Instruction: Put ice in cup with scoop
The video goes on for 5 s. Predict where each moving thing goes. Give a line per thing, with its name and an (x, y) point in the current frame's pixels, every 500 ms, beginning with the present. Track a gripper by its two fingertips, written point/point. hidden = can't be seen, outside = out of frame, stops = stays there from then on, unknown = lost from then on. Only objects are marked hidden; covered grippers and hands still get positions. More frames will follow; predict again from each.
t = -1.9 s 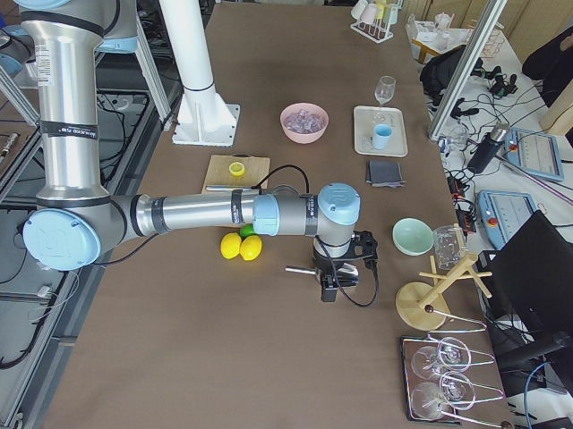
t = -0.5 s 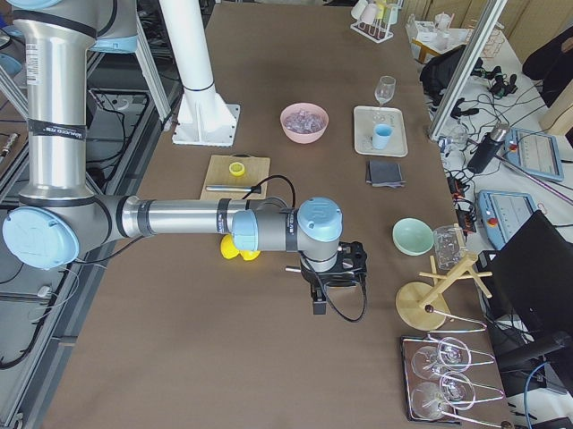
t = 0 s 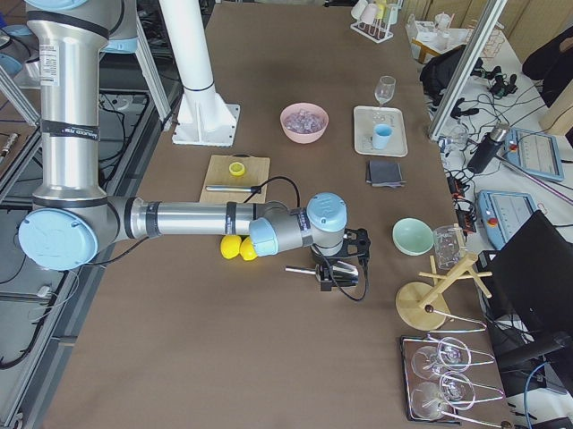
metal scoop: (329, 273) (329, 273) (329, 273) (329, 274) (329, 275) (334, 261) (342, 225) (333, 197) (325, 171) (319, 152) (313, 133)
robot's left gripper: (331, 2)/(327, 8) (338, 13)/(331, 20) (339, 31)/(330, 36) (339, 41)/(329, 46) (337, 49)/(325, 53) (330, 64)/(315, 65) (320, 83)/(303, 82) (320, 98)/(302, 98) (317, 109)/(298, 110) (318, 115)/(299, 115) (319, 118)/(300, 118)
robot's right gripper: (325, 255)/(325, 284) (311, 255)/(308, 282) (303, 258)/(301, 284) (305, 259)/(304, 284) (303, 270)/(302, 283) (305, 263)/(304, 268) (316, 227)/(318, 232) (323, 208)/(327, 212) (315, 185)/(321, 186) (306, 156)/(313, 156) (307, 144)/(313, 143)

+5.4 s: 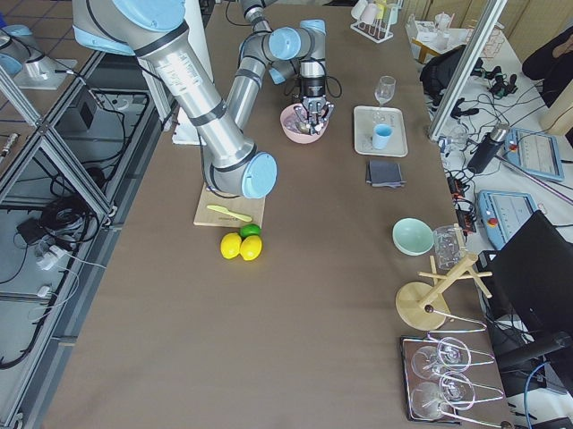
robot's right gripper: (311, 136)/(317, 135) (309, 134)/(314, 133) (305, 137)/(310, 136) (304, 138)/(309, 137) (306, 137)/(311, 136) (306, 137)/(312, 137) (305, 138)/(311, 138) (307, 140)/(312, 140) (307, 145)/(312, 145) stops

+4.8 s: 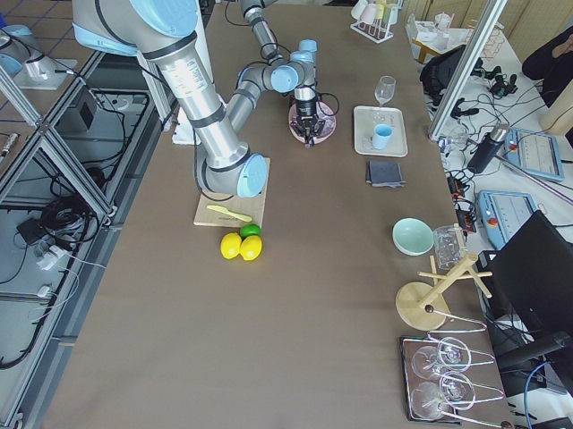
metal scoop: (310, 126) (309, 124) (310, 119) (312, 114) (313, 119) (315, 124) (333, 127) (354, 129) (374, 132) (372, 126) (368, 121)
robot's left gripper: (316, 120)/(297, 120) (316, 120)/(297, 120) (316, 120)/(297, 120) (316, 120)/(297, 120) (316, 120)/(298, 120) (326, 110)/(308, 110) (341, 94)/(323, 94) (354, 75)/(338, 77) (359, 66)/(344, 69) stops
robot's right gripper: (307, 146)/(312, 146) (308, 144)/(312, 144) (307, 142)/(312, 142) (306, 135)/(311, 135) (299, 133)/(304, 134) (303, 145)/(307, 147) (322, 155)/(326, 158) (329, 145)/(332, 148) (348, 138)/(350, 141) (349, 125)/(351, 128) (343, 120)/(345, 123)

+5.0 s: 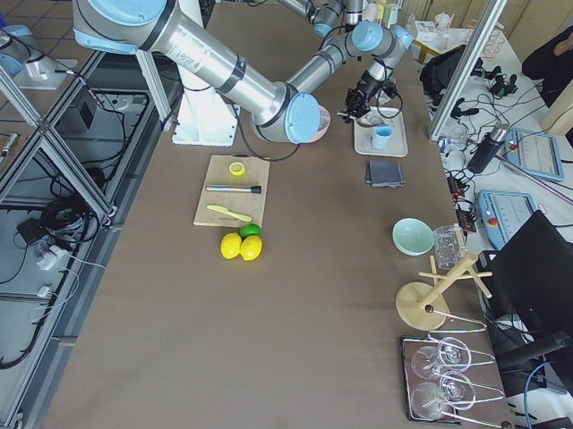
metal scoop: (368, 121) (367, 120) (366, 120) (368, 122) (368, 122) (368, 123) (365, 130) (366, 158) (364, 186) (355, 213) (346, 234)
robot's left gripper: (359, 62)/(345, 64) (358, 62)/(344, 65) (357, 63)/(344, 65) (357, 63)/(343, 66) (356, 63)/(343, 66) (358, 55)/(347, 59) (360, 28)/(354, 34) (347, 1)/(345, 8) outside/(332, 2) outside/(324, 3) outside/(319, 1)
robot's right gripper: (343, 120)/(345, 123) (340, 119)/(342, 122) (341, 119)/(343, 122) (343, 119)/(345, 122) (343, 120)/(346, 123) (343, 121)/(345, 124) (341, 130)/(344, 133) (335, 160)/(337, 164) (336, 191)/(338, 196) (324, 217)/(325, 222) (313, 236)/(313, 241)

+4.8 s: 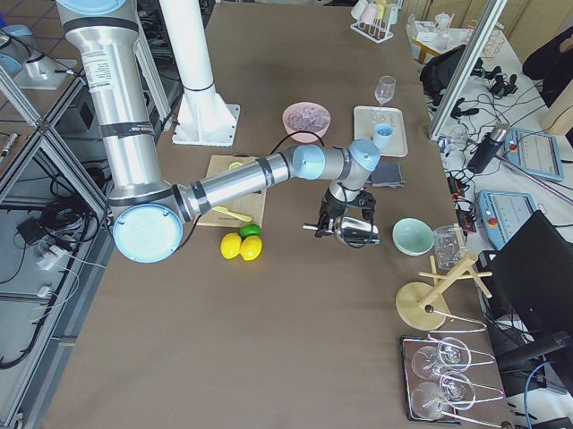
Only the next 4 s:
metal scoop: (348, 231) (340, 240) (331, 248) (328, 253) (328, 253) (328, 254) (328, 254) hidden (328, 254)
robot's right gripper: (317, 232)/(317, 237) (308, 243)/(308, 248) (300, 250)/(300, 255) (299, 250)/(299, 255) (302, 237)/(301, 258) (327, 238)/(324, 262) (344, 256)/(341, 284) (322, 292)/(317, 327) (310, 300)/(303, 335)

